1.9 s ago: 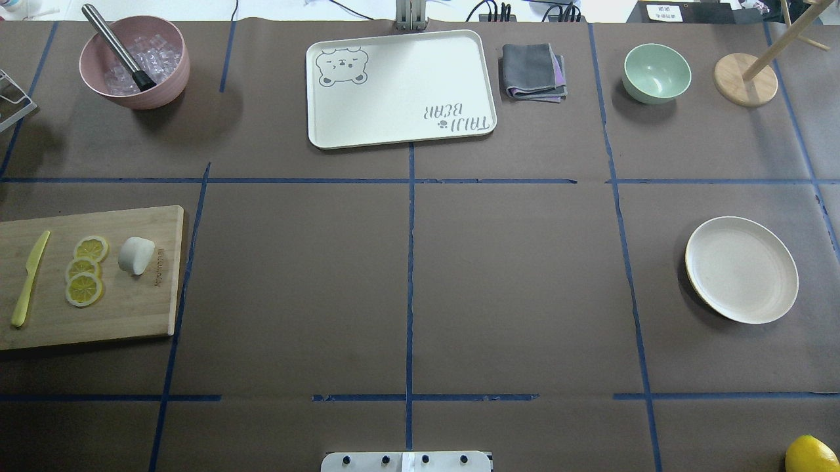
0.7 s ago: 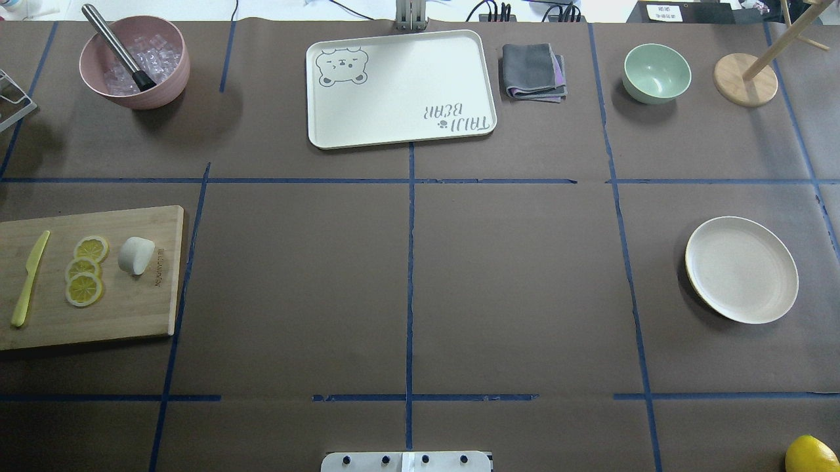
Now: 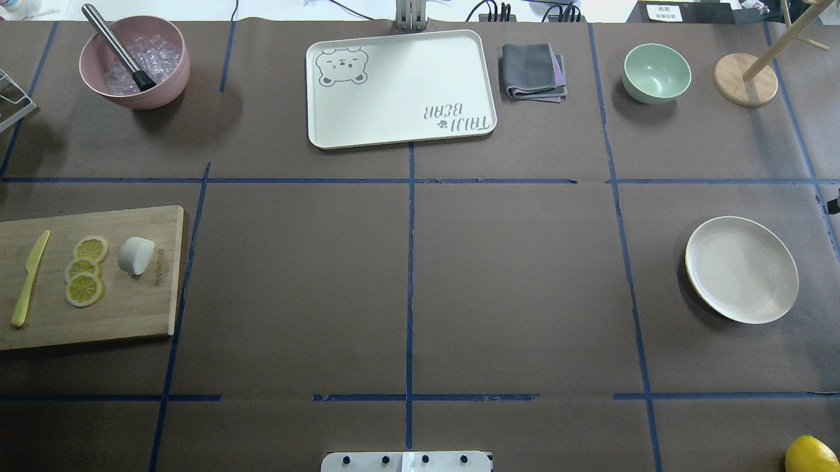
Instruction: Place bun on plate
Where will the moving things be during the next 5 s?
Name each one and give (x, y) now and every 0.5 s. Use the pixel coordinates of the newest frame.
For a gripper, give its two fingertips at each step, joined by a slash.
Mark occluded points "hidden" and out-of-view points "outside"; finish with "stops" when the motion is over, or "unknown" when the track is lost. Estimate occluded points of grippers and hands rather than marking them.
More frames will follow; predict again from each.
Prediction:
round white plate: (742, 270) (742, 270) (742, 270) (742, 270) (740, 267) (727, 245) (691, 210) (577, 180) (460, 202) (408, 228) (408, 239)
robot's right gripper: (832, 207)/outside (778, 243)/(825, 249) (764, 259)/(811, 264) (767, 264)/(810, 269) (778, 266)/(788, 267) (774, 253)/(777, 254) (754, 214)/(756, 214) (637, 189)/(639, 190) (501, 216)/(504, 217) (458, 241)/(460, 242) (456, 251)/(459, 252)

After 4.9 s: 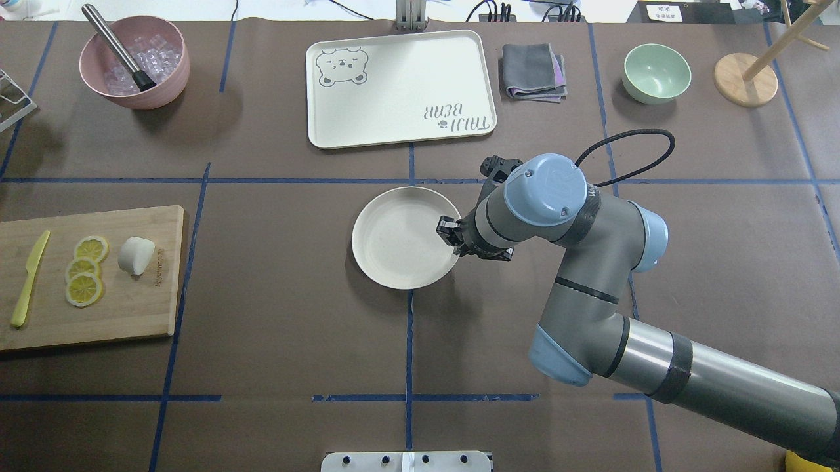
robot's left gripper: outside outside outside outside outside/(42, 214) (80, 241)/(133, 241) (111, 250)/(159, 251) (115, 255)/(160, 256) (120, 255)/(156, 256) (129, 255)/(149, 255) (131, 252)/(147, 252)
robot's right gripper: (457, 249)/(459, 250) (450, 248)/(464, 253) (449, 214)/(495, 234) (518, 180)/(572, 191) (621, 157)/(678, 153) (754, 147)/(811, 134) outside outside stops

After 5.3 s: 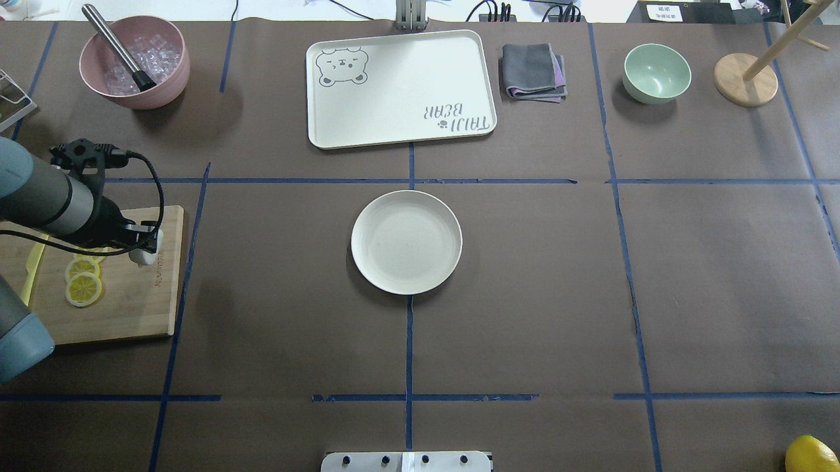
small white bun: (146, 246) (262, 257) (373, 260) (414, 250) (411, 245) stops
robot's left gripper: (138, 246)/(155, 246) (240, 251)/(257, 250) (367, 263)/(383, 260) (407, 253)/(422, 250) (404, 245)/(419, 242) (400, 243)/(422, 239) (374, 229)/(422, 221) (283, 211)/(337, 207) (146, 174)/(203, 177) outside/(6, 168) outside

